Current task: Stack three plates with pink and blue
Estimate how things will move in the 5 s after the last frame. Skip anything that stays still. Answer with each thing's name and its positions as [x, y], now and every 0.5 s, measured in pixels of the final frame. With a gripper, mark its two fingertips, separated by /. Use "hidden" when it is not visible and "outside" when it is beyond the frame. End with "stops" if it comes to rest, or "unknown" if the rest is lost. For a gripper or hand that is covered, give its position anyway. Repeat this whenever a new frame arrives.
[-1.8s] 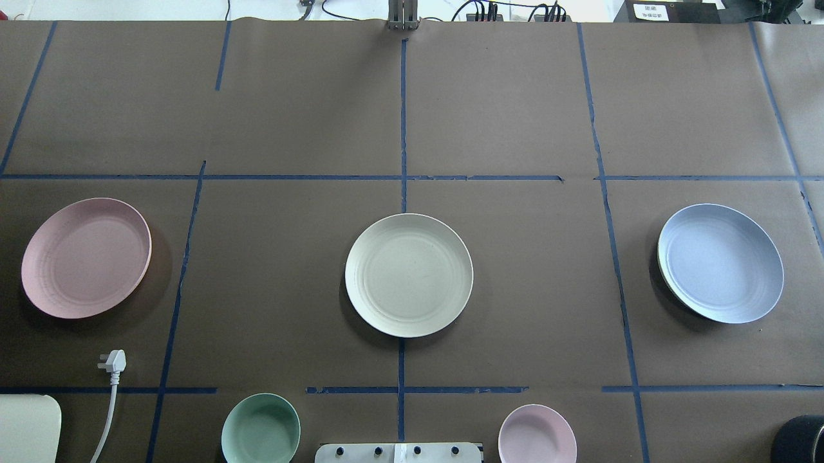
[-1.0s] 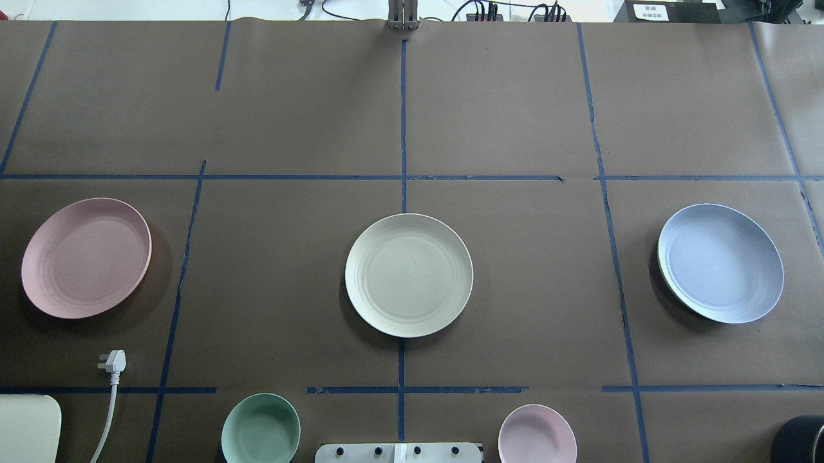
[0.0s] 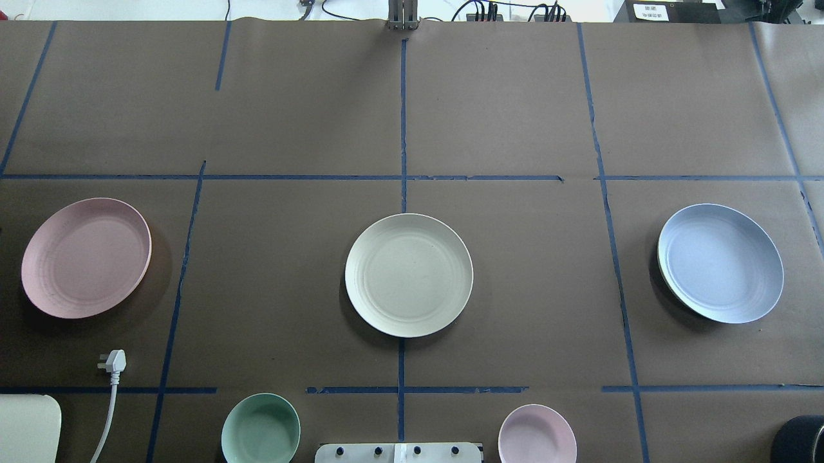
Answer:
pink plate: [86, 257] [86, 257] [99, 251] [141, 232] [182, 212] [286, 207] [362, 240] [407, 279] stops
robot's left gripper: outside outside/[37, 242] [19, 248]/[35, 249] [32, 250]/[35, 250] [98, 226]/[100, 226] [218, 201]/[220, 200] [317, 249]/[319, 248] [341, 278]/[344, 278] [311, 263]/[344, 260] [156, 186]/[201, 195] outside

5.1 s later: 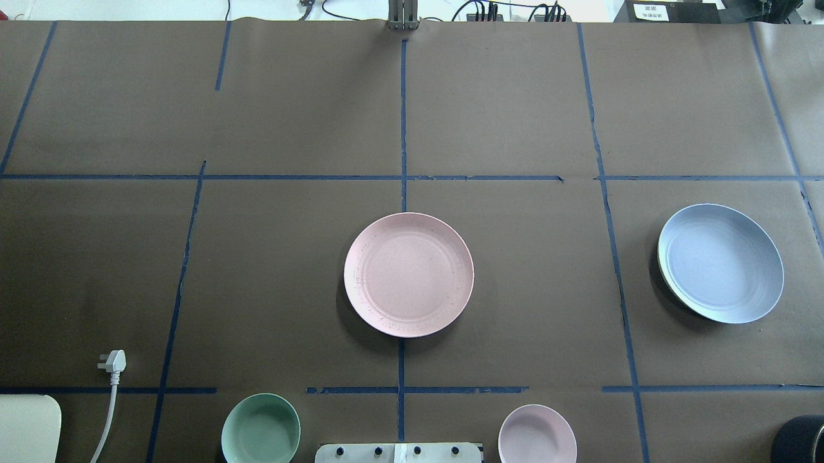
blue plate: [721, 262] [721, 262] [721, 262] [721, 262] [718, 262] [703, 262] [631, 220] [510, 218] [433, 255] [411, 278] [409, 275]
robot's right gripper: outside outside [794, 219]/outside [746, 240]/[782, 245] [743, 260]/[763, 261] [748, 260]/[751, 260] [696, 228]/[698, 229] [579, 218]/[581, 219] [484, 266]/[486, 267] [466, 288]/[475, 291] [490, 240]/[533, 253]

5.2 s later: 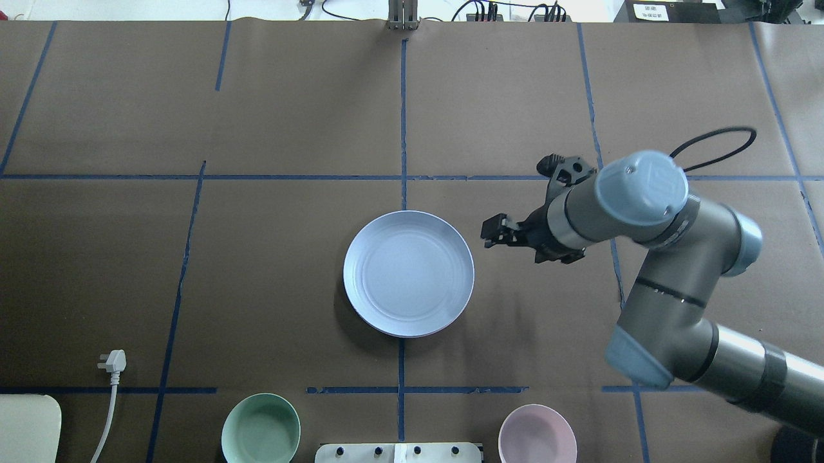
robot's right gripper: [528, 212]/[575, 222] [675, 164]/[724, 159] [821, 158]/outside outside outside outside stops

